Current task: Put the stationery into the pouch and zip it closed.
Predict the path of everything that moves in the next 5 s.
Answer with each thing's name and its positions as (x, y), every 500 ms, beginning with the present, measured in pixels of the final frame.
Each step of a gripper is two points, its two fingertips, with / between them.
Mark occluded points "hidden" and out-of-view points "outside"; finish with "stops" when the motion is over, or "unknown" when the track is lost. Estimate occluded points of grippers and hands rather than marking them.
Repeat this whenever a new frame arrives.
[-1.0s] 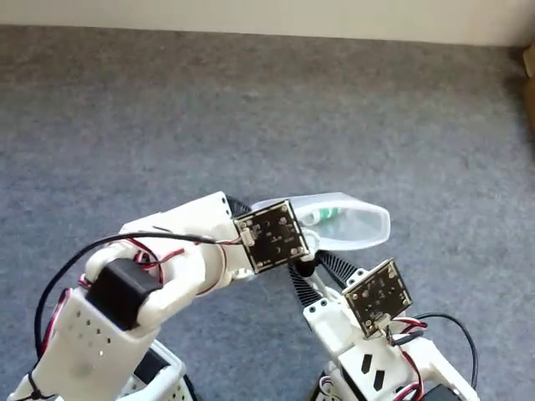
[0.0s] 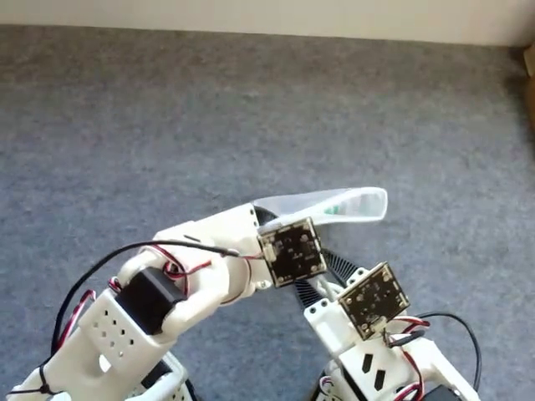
translucent zipper pouch: (317, 216) (319, 215) (322, 213) (323, 210) (320, 205) (316, 204) (303, 196) (272, 177) (242, 169) (221, 209) (214, 225)
green and white glue stick: (335, 208) hidden hidden hidden hidden hidden hidden hidden hidden (210, 201) (210, 204)
left gripper: (299, 229)/(297, 237) (297, 223)/(296, 231) (294, 216)/(295, 225) (291, 211)/(294, 220) (286, 211)/(290, 220) (281, 211)/(284, 220) (268, 204)/(272, 212) (237, 185)/(243, 193) (210, 179)/(218, 186) (203, 219)/(211, 228) (206, 238)/(230, 260)
right gripper: (295, 256)/(309, 248) (317, 237)/(331, 231) (340, 218)/(353, 213) (367, 198)/(380, 195) (406, 181)/(421, 179) (425, 176)/(440, 175) (417, 177)/(439, 177) (399, 177)/(437, 183) (385, 178)/(435, 187) stops

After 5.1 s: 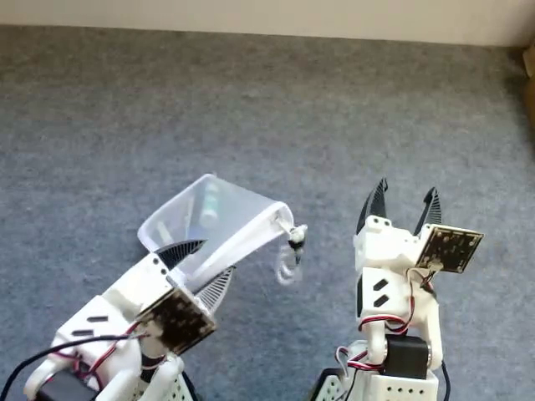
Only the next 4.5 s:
translucent zipper pouch: (213, 227) (184, 211) (167, 195) (160, 185) (170, 184) (180, 182) (183, 192) (180, 208) stops
green and white glue stick: (211, 205) hidden hidden hidden hidden hidden hidden (175, 182) stops
left gripper: (207, 241)/(235, 267) (163, 223)/(174, 229) (143, 209)/(153, 212) (136, 200)/(146, 202) (149, 198)/(159, 200) (162, 196)/(173, 198) (171, 219)/(182, 222) (171, 255)/(183, 259) stops
right gripper: (385, 178)/(435, 187) (386, 177)/(410, 179) (376, 199)/(398, 202) (367, 219)/(387, 224) (360, 238)/(378, 241) (353, 257)/(368, 259) (350, 274)/(363, 275) (351, 281)/(364, 282) stops

